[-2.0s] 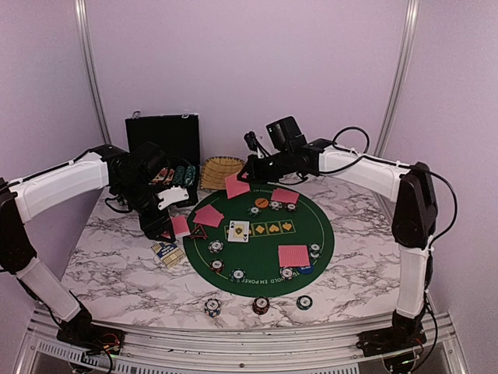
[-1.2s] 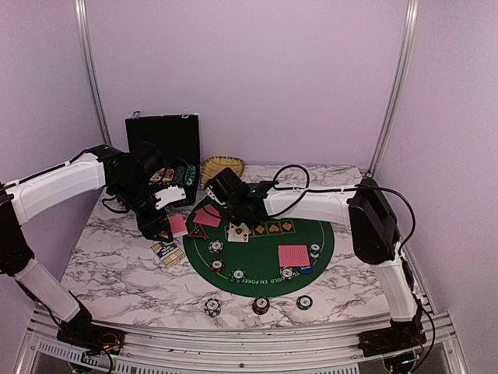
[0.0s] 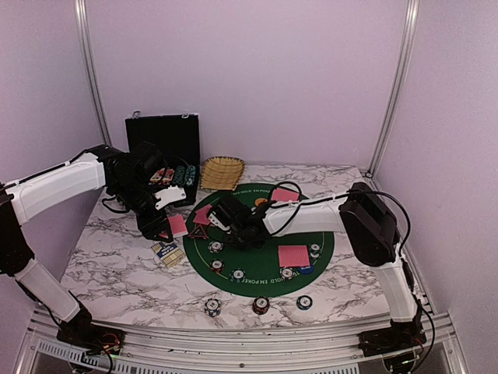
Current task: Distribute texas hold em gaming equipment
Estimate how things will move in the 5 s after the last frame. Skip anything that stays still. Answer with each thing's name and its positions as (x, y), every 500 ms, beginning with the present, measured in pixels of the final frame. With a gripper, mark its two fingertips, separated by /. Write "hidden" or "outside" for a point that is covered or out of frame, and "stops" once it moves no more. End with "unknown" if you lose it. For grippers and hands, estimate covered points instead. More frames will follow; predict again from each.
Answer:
red-backed playing card with red pips: (173, 226) (173, 225) (174, 224) (174, 222) (175, 221) (176, 221) (179, 221) (184, 221) (185, 220) (187, 218) (190, 216)
robot's right gripper: (234, 237)/(243, 222) (231, 205)/(250, 195) (199, 212)/(216, 220) (187, 216)/(198, 231) (177, 218)/(187, 235) (170, 218)/(180, 236) (172, 219)/(180, 235) (184, 217)/(189, 229) (188, 215)/(190, 222) (191, 214)/(191, 216) (196, 213)/(196, 213)

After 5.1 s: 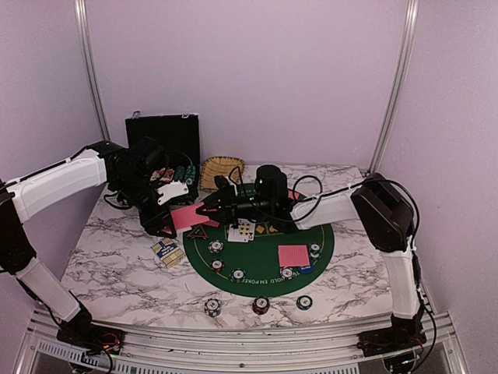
red-backed playing card with red pips: (191, 216) (224, 204) (257, 192) (259, 215) hidden hidden hidden hidden hidden hidden (262, 231)
robot's right gripper: (199, 211)/(199, 211) (231, 196)/(231, 196) (257, 188)/(257, 188) (264, 205)/(264, 205) (260, 215)/(260, 215) (259, 226)/(259, 226) (260, 228)/(260, 227) (252, 237)/(258, 226) (245, 205)/(265, 195) (209, 215)/(227, 223) (187, 221)/(200, 236)

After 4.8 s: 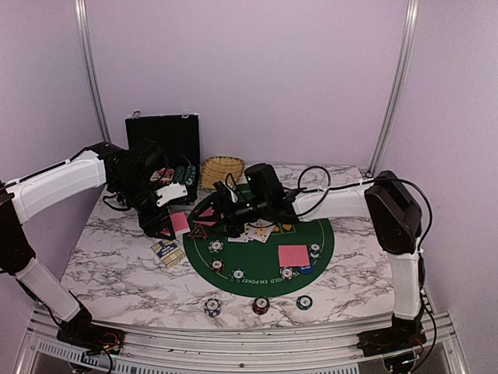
red-backed playing card: (174, 224) (174, 224) (175, 224) (178, 224) (180, 223) (179, 221) (179, 221) (179, 222) (179, 222) (186, 222) (198, 220)
robot's right gripper: (194, 219)/(208, 232) (177, 222)/(189, 238) (172, 222)/(182, 239) (181, 220)/(188, 232) (187, 219)/(189, 223) (193, 214)/(193, 215) (194, 211)/(198, 223) (180, 208)/(188, 224) (174, 221)/(182, 235) (186, 221)/(190, 230) (193, 219)/(193, 220)

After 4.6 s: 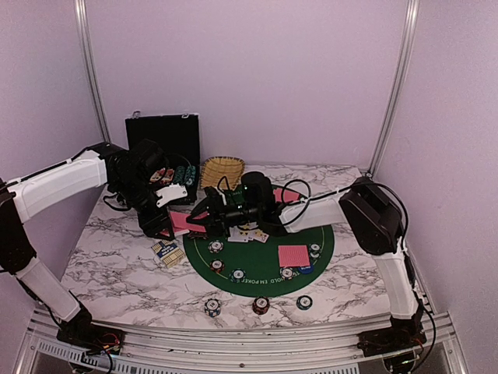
red-backed playing card: (188, 222) (202, 220) (235, 213) (265, 220) (272, 230) stops
robot's right gripper: (188, 221)/(191, 227) (197, 218)/(197, 218) (237, 214)/(237, 214) (271, 217)/(271, 218) (275, 230)/(276, 230) (273, 226)/(280, 230) (277, 217)/(294, 222) (225, 207)/(241, 218) (191, 217)/(204, 233) (177, 216)/(189, 233) (170, 223)/(181, 239)

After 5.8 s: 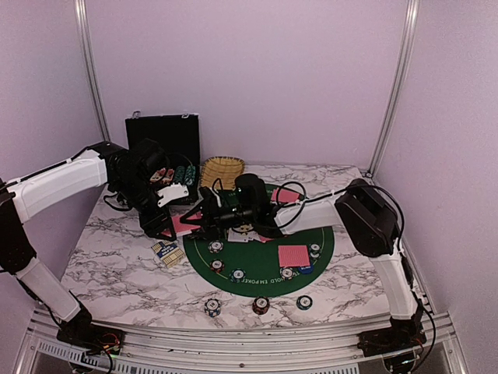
red-backed card deck: (176, 226) (175, 227) (175, 227) (174, 229) (173, 231) (168, 240) (158, 248) (147, 252) (145, 256) (143, 261) (141, 264)
red-backed playing card: (183, 224) (184, 223) (185, 223) (211, 217) (237, 211) (276, 215) (284, 227) stops
robot's left gripper: (169, 222)/(174, 239) (168, 222)/(173, 238) (167, 222)/(172, 239) (168, 223)/(172, 240) (166, 227)/(171, 243) (161, 235)/(166, 252) (153, 244)/(159, 260) (136, 244)/(144, 259) (133, 254)/(141, 268) (134, 253)/(145, 275) (135, 236)/(148, 257)
robot's right gripper: (183, 220)/(188, 231) (191, 219)/(193, 224) (197, 220)/(197, 220) (205, 217)/(205, 217) (248, 206)/(248, 207) (292, 215)/(292, 215) (294, 223)/(295, 224) (293, 219)/(304, 226) (294, 206)/(307, 215) (295, 205)/(309, 215) (297, 201)/(317, 213)

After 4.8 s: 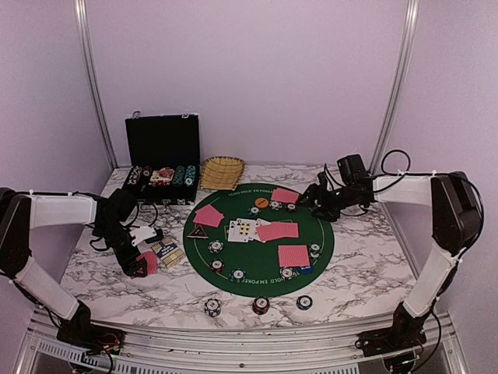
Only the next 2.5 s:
robot's left gripper: (135, 253)/(145, 275) (128, 201)/(146, 218) (117, 201)/(141, 205) (115, 204)/(139, 206) (103, 210)/(128, 210) (101, 207)/(127, 206)
robot's right gripper: (296, 203)/(311, 214) (314, 190)/(336, 201) (364, 202)/(390, 211) (374, 211)/(402, 217) (367, 205)/(395, 207) (371, 202)/(398, 206)

